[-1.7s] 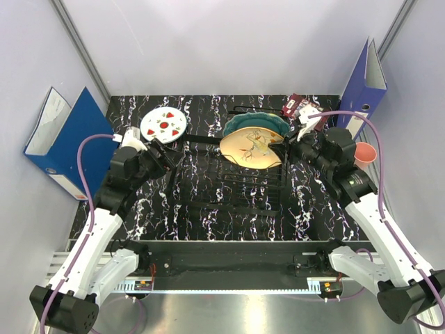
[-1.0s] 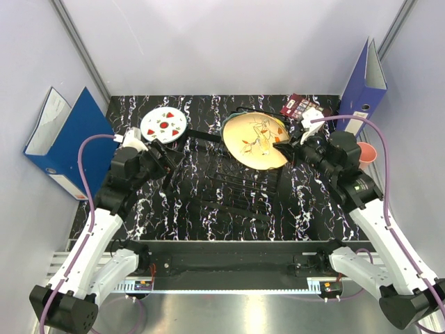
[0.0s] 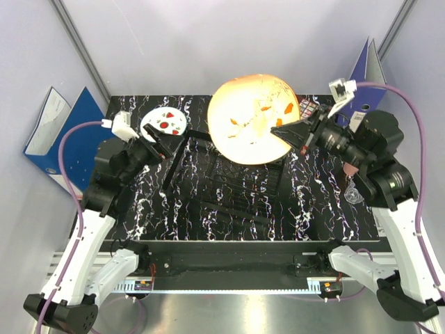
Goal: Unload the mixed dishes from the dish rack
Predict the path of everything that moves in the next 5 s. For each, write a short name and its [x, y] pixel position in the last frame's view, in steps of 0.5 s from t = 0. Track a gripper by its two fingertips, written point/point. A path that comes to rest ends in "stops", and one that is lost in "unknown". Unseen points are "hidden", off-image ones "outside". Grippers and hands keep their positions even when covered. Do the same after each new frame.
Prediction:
cream plate with bird pattern: [254, 120] [240, 124] [218, 135] [211, 139] [204, 144] [159, 140] [139, 153] [144, 156] [154, 124] [166, 116] [167, 115]
robot's left gripper: [167, 144]/[182, 137] [181, 130]/[185, 133] [191, 128]/[192, 132] [196, 133]/[197, 133] [191, 138]/[192, 138] [142, 142]/[144, 140] [125, 158]/[127, 155] [131, 161]/[133, 158] [145, 124]/[146, 121] [155, 121]/[156, 119] [158, 120]/[158, 118]
robot's right gripper: [275, 128]/[275, 128] [259, 130]/[259, 130] [241, 143]/[242, 143] [232, 143]/[232, 143] [235, 140]/[248, 138] [278, 146]/[291, 138] [281, 161]/[297, 153] [278, 162]/[295, 154] [272, 160]/[291, 153] [268, 158]/[288, 150] [263, 159]/[284, 151]

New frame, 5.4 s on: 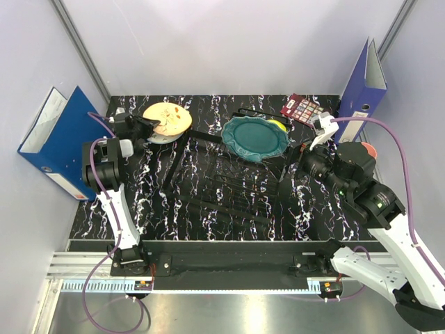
cream plate with bird pattern: [168, 119] [166, 119] [165, 123] [164, 126] [161, 128] stops
teal scalloped plate: [256, 140] [256, 140] [256, 140] [256, 140] [256, 140] [256, 140] [256, 140] [254, 140] [250, 141] [250, 140] [253, 125]
robot's left gripper: [157, 123]/[158, 121] [155, 126]/[156, 120] [153, 132]/[156, 120] [148, 141]/[153, 121] [142, 144]/[149, 124] [143, 140]/[151, 118] [160, 138]/[174, 123] [167, 148]/[181, 137] [169, 151]/[183, 141] stops
robot's right gripper: [264, 158]/[284, 150] [264, 159]/[285, 151] [264, 160]/[285, 152] [266, 160]/[287, 152] [269, 162]/[289, 154] [273, 156]/[295, 148] [270, 147]/[296, 136] [260, 142]/[279, 131] [267, 141]/[268, 140] [268, 139]/[269, 138] [274, 125]/[274, 125]

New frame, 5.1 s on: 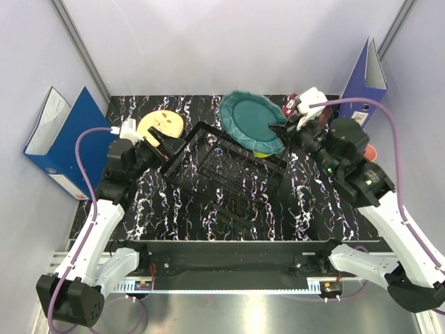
teal scalloped plate: [253, 122] [235, 109] [225, 126] [225, 124] [220, 126] [214, 134] [201, 142] [153, 147] [135, 161] [140, 164] [138, 118]
robot's left gripper: [169, 151]/[184, 141] [179, 127]/[187, 123] [187, 123]/[186, 128] [188, 125]/[188, 129] [196, 129]/[195, 132] [198, 132]/[198, 132] [182, 140]/[183, 140] [136, 154]/[138, 153] [121, 170]/[123, 168] [127, 168]/[129, 166] [127, 123]/[128, 121]
robot's right gripper: [275, 122]/[276, 121] [257, 115]/[258, 115] [245, 129]/[246, 129] [250, 128]/[251, 128] [237, 133]/[237, 133] [236, 136]/[236, 136] [242, 129]/[258, 129] [279, 136]/[297, 133] [278, 147]/[296, 145] [274, 152]/[292, 150] [269, 152]/[290, 148]

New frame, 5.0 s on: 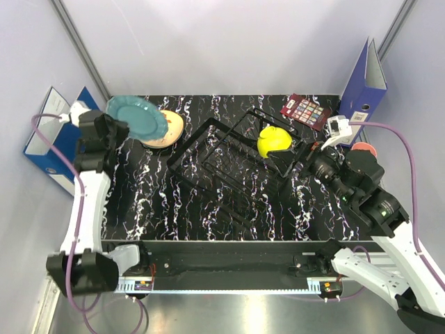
teal scalloped plate: [137, 118] [171, 119] [167, 115] [163, 118] [160, 122] [160, 124] [160, 127] stops
robot's left gripper: [125, 125]/[126, 123] [158, 124]/[159, 122] [151, 116]/[152, 114] [152, 125]/[152, 124] [150, 132]/[150, 130] [149, 134]/[150, 126] [147, 138]/[150, 125] [140, 141]/[146, 121] [141, 144]/[148, 125] [142, 147]/[148, 128] [135, 133]/[144, 113]
robot's right gripper: [269, 151]/[289, 148] [286, 151]/[308, 145] [278, 151]/[301, 145] stops

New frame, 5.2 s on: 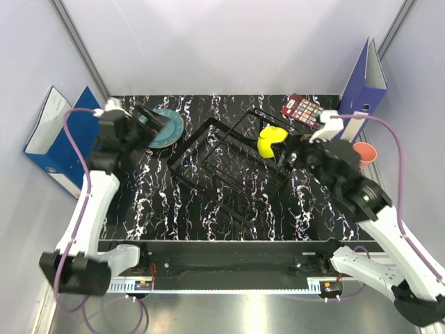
yellow bowl: [274, 142] [274, 142] [274, 142] [274, 142] [272, 140] [269, 137] [264, 135] stops
robot's left gripper: [154, 136]/[168, 119] [157, 152]/[175, 141] [158, 156]/[176, 145] [160, 158]/[178, 146] [162, 159]/[180, 148] [166, 160]/[183, 149] [166, 161]/[184, 150] [168, 164]/[186, 153] [169, 165]/[186, 154] stops
robot's right gripper: [273, 144]/[298, 143] [267, 144]/[290, 148] [270, 142]/[290, 150] [272, 136]/[290, 146] [269, 134]/[286, 143] [266, 133]/[282, 141] [265, 130]/[277, 138] [262, 124]/[272, 132] [262, 125]/[268, 131] [265, 133]/[268, 136] [264, 136]/[266, 137]

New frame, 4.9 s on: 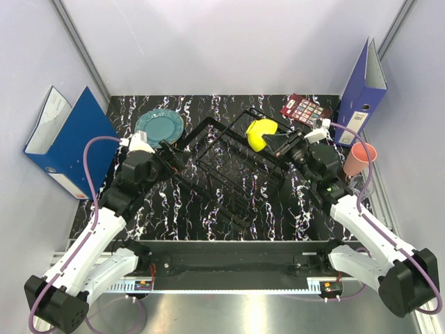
yellow bowl: [261, 134] [271, 125] [268, 118] [265, 142] [236, 162] [231, 158] [226, 158] [222, 158] [211, 145] [181, 136] [158, 141]
robot's left gripper: [172, 165]/[189, 155] [172, 165]/[189, 154] [166, 149]/[185, 140] [180, 106]/[202, 107] [202, 123]/[219, 134] [205, 145]/[221, 154] [214, 151]/[222, 156] [217, 152]/[218, 152] [209, 137]/[210, 137] [166, 128]/[167, 128] [136, 151]/[137, 151]
robot's right gripper: [265, 136]/[267, 137] [267, 124]/[267, 124] [261, 127]/[261, 127] [264, 157]/[264, 157] [237, 180]/[237, 180] [231, 180]/[231, 180] [224, 183]/[224, 183] [224, 182]/[224, 171] [248, 153]/[253, 143] [292, 149]/[292, 149] [289, 155]/[289, 155]

